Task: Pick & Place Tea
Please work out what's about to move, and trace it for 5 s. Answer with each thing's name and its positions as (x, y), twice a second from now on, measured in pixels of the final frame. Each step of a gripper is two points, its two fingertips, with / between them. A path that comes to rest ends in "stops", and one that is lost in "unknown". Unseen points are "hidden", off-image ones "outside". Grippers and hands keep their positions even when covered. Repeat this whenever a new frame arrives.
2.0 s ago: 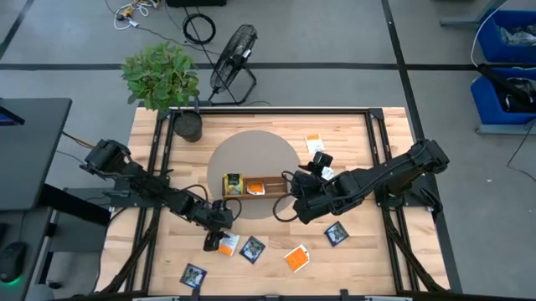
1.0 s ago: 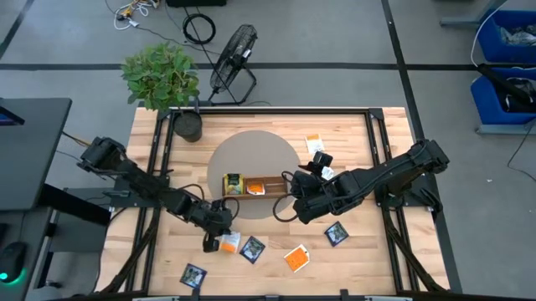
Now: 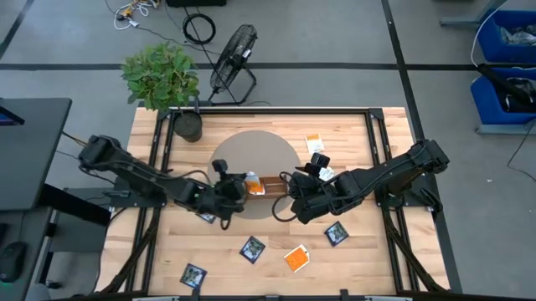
robot's left gripper: (246, 174)/(246, 174) (252, 175)/(252, 175) (253, 182)/(253, 182) (251, 179)/(251, 179) (254, 191)/(254, 193) (253, 188)/(254, 192) (249, 181)/(251, 190) (238, 174)/(242, 184) stops
robot's right gripper: (291, 180)/(296, 168) (291, 180)/(296, 168) (291, 180)/(296, 168) (291, 180)/(296, 168) (291, 180)/(296, 168) (291, 181)/(296, 169) (303, 173)/(308, 161) (314, 198)/(317, 187) (304, 245)/(300, 232) (308, 261)/(298, 244) (309, 262)/(300, 248)

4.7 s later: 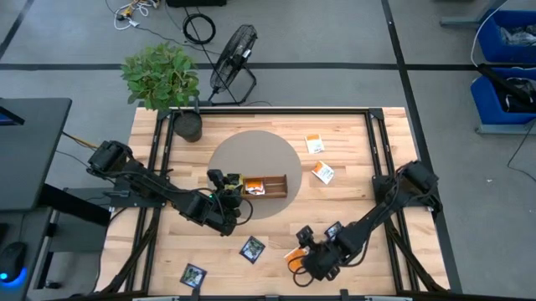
orange and white tea packet: (296, 258) (296, 258) (295, 253) (291, 238) (282, 219) (275, 209) (268, 203) (262, 197) stops
robot's left gripper: (237, 174)/(242, 184) (238, 175)/(242, 185) (238, 176)/(242, 186) (238, 176)/(242, 186) (241, 189)/(243, 199) (256, 198)/(258, 209) (266, 201)/(265, 213) (267, 195)/(267, 207) (268, 195)/(267, 203) (267, 197)/(267, 197) (262, 192)/(262, 192)
robot's right gripper: (310, 262)/(299, 247) (308, 261)/(301, 249) (305, 256)/(304, 255) (297, 242)/(297, 242) (287, 223)/(287, 223) (279, 209)/(279, 209) (274, 203)/(274, 203) (268, 200)/(268, 200) (270, 199)/(270, 199) (270, 200)/(270, 199) (283, 191)/(284, 181)

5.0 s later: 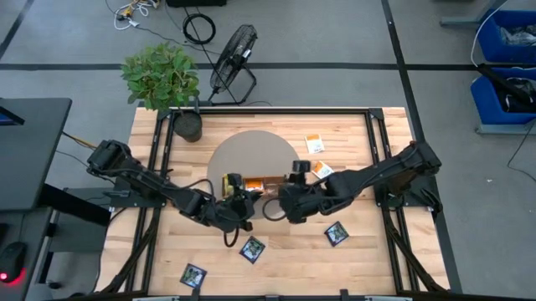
robot's left gripper: (262, 192)/(262, 192) (262, 195)/(262, 195) (254, 193)/(254, 193) (253, 193)/(253, 193) (251, 190)/(251, 190) (236, 190)/(238, 193) (231, 190)/(234, 195) (229, 185)/(234, 191) stops
robot's right gripper: (283, 191)/(284, 181) (281, 195)/(282, 184) (266, 197)/(265, 186) (262, 191)/(262, 187) (262, 188)/(262, 188) (265, 174)/(265, 174) (263, 179)/(263, 179) (261, 178)/(261, 178) (260, 181)/(260, 181) (262, 181)/(262, 181) (261, 187)/(261, 182)

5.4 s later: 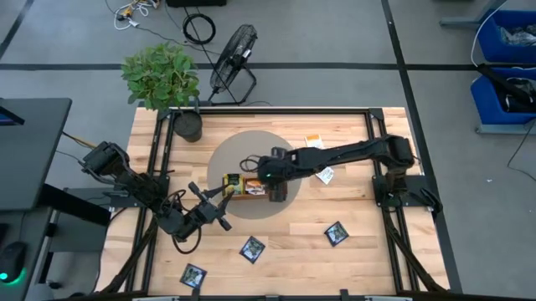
orange and white tea packet: (322, 172) hidden (322, 172) (322, 172) (322, 171) (317, 166) (303, 160) (281, 154) (269, 149) (260, 151) (257, 152)
robot's left gripper: (229, 184)/(234, 191) (229, 184)/(234, 190) (229, 184)/(234, 190) (229, 184)/(234, 190) (229, 183)/(234, 189) (229, 183)/(234, 189) (235, 189)/(239, 196) (243, 180)/(248, 187) (250, 172)/(255, 180) (255, 165)/(258, 172) (255, 161)/(259, 168)
robot's right gripper: (268, 181)/(269, 172) (320, 168)/(325, 160) (328, 177)/(336, 168) (327, 174)/(334, 166) (329, 174)/(333, 169) (328, 170)/(329, 170) (308, 158)/(308, 158) (288, 147)/(288, 147) (275, 144)/(275, 144) (268, 149)/(268, 149) (266, 151)/(266, 151)

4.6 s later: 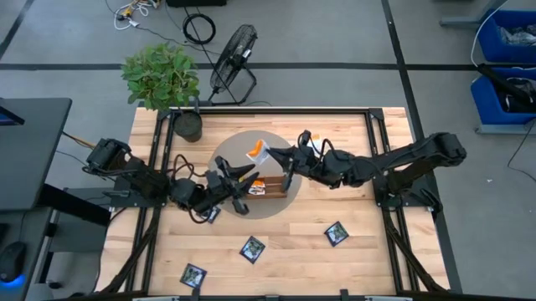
orange and white tea packet: (259, 152) (256, 152) (256, 153) (256, 154) (255, 155) (249, 158) (242, 161) (243, 167) (251, 172) hidden hidden
robot's left gripper: (255, 165)/(259, 173) (255, 162)/(259, 169) (251, 161)/(256, 168) (253, 158)/(257, 164) (255, 160)/(255, 160) (250, 167)/(250, 167) (238, 166)/(238, 166) (235, 172)/(235, 173) (239, 174)/(239, 174) stops
robot's right gripper: (267, 150)/(267, 150) (266, 151)/(266, 151) (265, 151)/(265, 151) (265, 152)/(265, 152) (265, 152)/(265, 152) (263, 160)/(266, 153) (264, 164)/(267, 155) (265, 168)/(267, 158) (259, 176)/(259, 164) (248, 186)/(246, 167) (246, 183)/(244, 168)

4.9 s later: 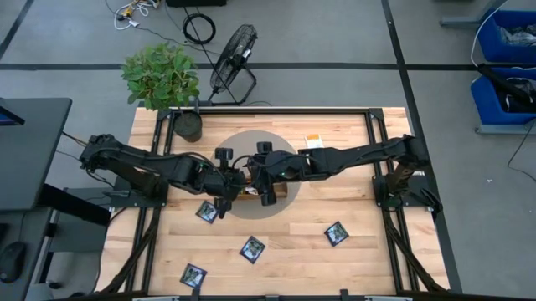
orange and white tea packet: hidden hidden hidden hidden hidden hidden hidden (270, 164) (273, 163) (276, 168) (278, 171)
robot's left gripper: (239, 176)/(239, 176) (239, 176)/(239, 176) (240, 177)/(240, 177) (238, 182)/(238, 182) (237, 182)/(237, 182) (238, 178)/(238, 181) (230, 164)/(231, 170) (225, 154)/(229, 159) (230, 176)/(234, 180) (263, 194)/(264, 196) (253, 170)/(253, 173)
robot's right gripper: (245, 181)/(244, 165) (245, 183)/(243, 170) (244, 183)/(243, 173) (244, 182)/(243, 173) (245, 180)/(244, 176) (249, 177)/(249, 176) (266, 165)/(266, 164) (273, 162)/(273, 161) (277, 162)/(277, 161) (280, 166)/(280, 166) (286, 171)/(286, 170)

